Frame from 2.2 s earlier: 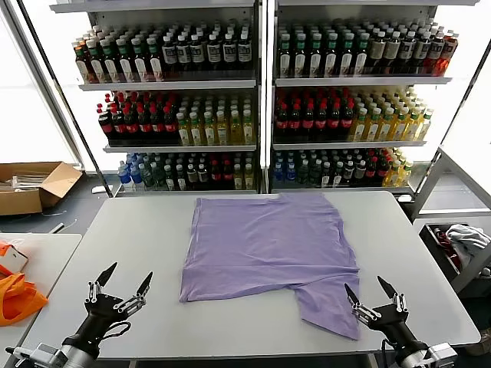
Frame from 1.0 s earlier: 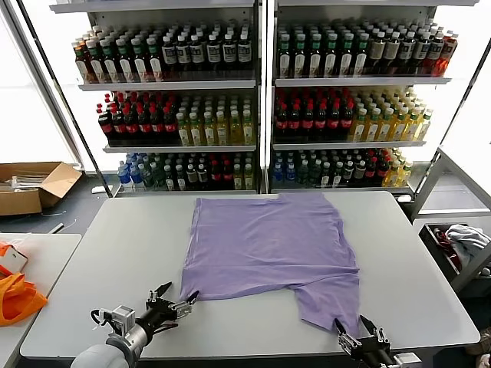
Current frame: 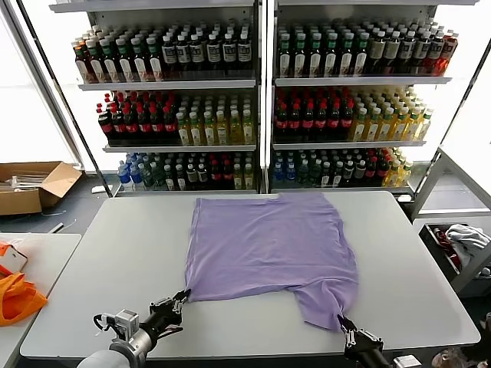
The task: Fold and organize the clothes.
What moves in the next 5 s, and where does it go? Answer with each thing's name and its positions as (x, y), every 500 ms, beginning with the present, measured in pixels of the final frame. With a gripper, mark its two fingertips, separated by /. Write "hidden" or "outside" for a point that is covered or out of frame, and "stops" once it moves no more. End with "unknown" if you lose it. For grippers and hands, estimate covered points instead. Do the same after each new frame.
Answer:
purple T-shirt: (274, 253) (269, 257) (263, 266) (259, 268) (260, 258) (260, 252) (260, 253) (260, 253) (260, 253) (259, 254) (256, 260)
robot's left gripper: (190, 289)/(191, 289) (182, 290)/(184, 290) (164, 314)/(166, 315) (169, 304)/(170, 305) (174, 276)/(175, 276) (170, 257)/(179, 259) (159, 270)/(185, 275) (165, 283)/(192, 288) (167, 279)/(191, 282) (175, 283)/(183, 284) (173, 293)/(175, 294)
robot's right gripper: (337, 314)/(335, 314) (341, 321)/(338, 321) (348, 326)/(346, 326) (345, 283)/(343, 283) (340, 253)/(338, 253) (337, 250)/(322, 252) (365, 270)/(334, 274) (366, 290)/(342, 291) (350, 292)/(334, 292) (337, 288)/(335, 288) (340, 292)/(337, 292)

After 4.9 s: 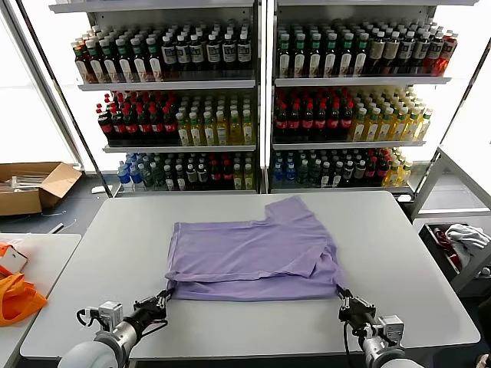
purple T-shirt: (256, 258) (256, 269) (255, 280) (255, 282) (255, 282) (255, 282) (255, 282) (255, 282) (255, 282) (255, 286) (255, 293)
robot's left gripper: (174, 291)/(176, 291) (167, 301)/(169, 301) (158, 310)/(161, 311) (140, 295)/(161, 300) (134, 260)/(161, 268) (153, 241)/(175, 247) (161, 233)/(183, 239) (166, 241)/(183, 245) (174, 246)/(178, 247) (174, 243)/(175, 244) (168, 245)/(170, 246)
robot's right gripper: (339, 290)/(337, 290) (341, 308)/(339, 308) (352, 311)/(342, 312) (386, 278)/(357, 283) (366, 232)/(339, 240) (333, 214)/(311, 221) (317, 213)/(296, 219) (302, 214)/(286, 219) (294, 216)/(290, 218) (289, 208)/(287, 208) (310, 225)/(308, 225)

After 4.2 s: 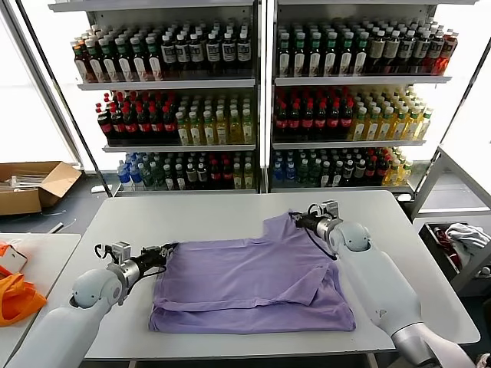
purple T-shirt: (255, 282) (255, 289) (255, 295) (255, 302) (255, 302) (256, 302) (255, 302) (248, 301) (229, 299) (206, 296) (183, 294)
robot's left gripper: (176, 247)/(178, 247) (172, 241)/(173, 241) (165, 258)/(166, 259) (161, 287)/(167, 289) (147, 283)/(170, 289) (143, 297)/(175, 296) (161, 304)/(177, 302) (164, 296)/(166, 296) (96, 268)/(99, 268) (102, 235)/(105, 236) (187, 265)/(189, 265)
robot's right gripper: (289, 213)/(287, 213) (294, 212)/(292, 212) (321, 240)/(319, 240) (345, 273)/(336, 274) (391, 268)/(362, 271) (402, 270)/(368, 273) (404, 271)/(370, 274) (400, 268)/(366, 272) (393, 267)/(360, 271) stops

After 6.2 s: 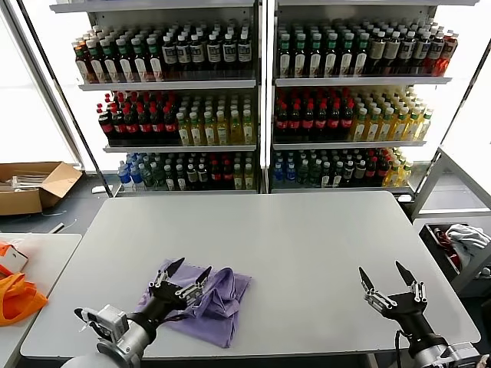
purple T-shirt: (196, 301) (196, 301) (197, 301) (197, 301) (191, 300) (147, 290) (85, 273) (133, 272) (181, 271) (211, 271) (214, 271)
robot's left gripper: (188, 261)/(212, 269) (154, 262)/(183, 265) (143, 276)/(171, 277) (157, 281)/(173, 281) (165, 283)/(168, 283) (116, 268)/(118, 268) (45, 241)/(48, 240) (162, 251)/(164, 251) (235, 257)/(237, 257) (236, 244)/(250, 243) (197, 240)/(224, 239)
robot's right gripper: (393, 265)/(358, 270) (384, 265)/(350, 271) (378, 262)/(344, 269) (381, 264)/(347, 270) (382, 262)/(348, 268) (387, 262)/(352, 267) (384, 263)/(350, 268) (385, 269)/(351, 274) (372, 271)/(338, 277) (318, 276)/(289, 280) (267, 277)/(241, 280)

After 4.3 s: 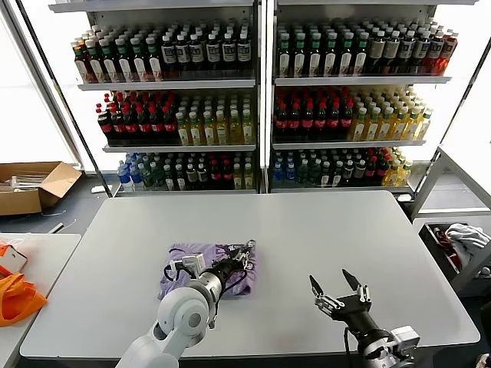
purple T-shirt: (209, 271) (213, 271) (222, 272) (236, 273) (250, 275) (255, 276) stops
robot's left gripper: (241, 250)/(250, 249) (212, 240)/(236, 239) (181, 243)/(209, 241) (167, 248)/(195, 246) (157, 251)/(184, 247) (157, 254)/(184, 249) (149, 256)/(177, 251) (148, 256)/(176, 251) (143, 251)/(172, 247) (128, 248)/(158, 247) (112, 246)/(145, 249)
robot's right gripper: (341, 274)/(310, 279) (285, 277)/(258, 281) (254, 276)/(236, 277) (253, 276)/(250, 276) (286, 273)/(283, 273) (315, 251)/(297, 254) (264, 246)/(237, 257) (266, 243)/(238, 255) (340, 230)/(309, 237) (400, 253)/(365, 255) (422, 264)/(384, 265)

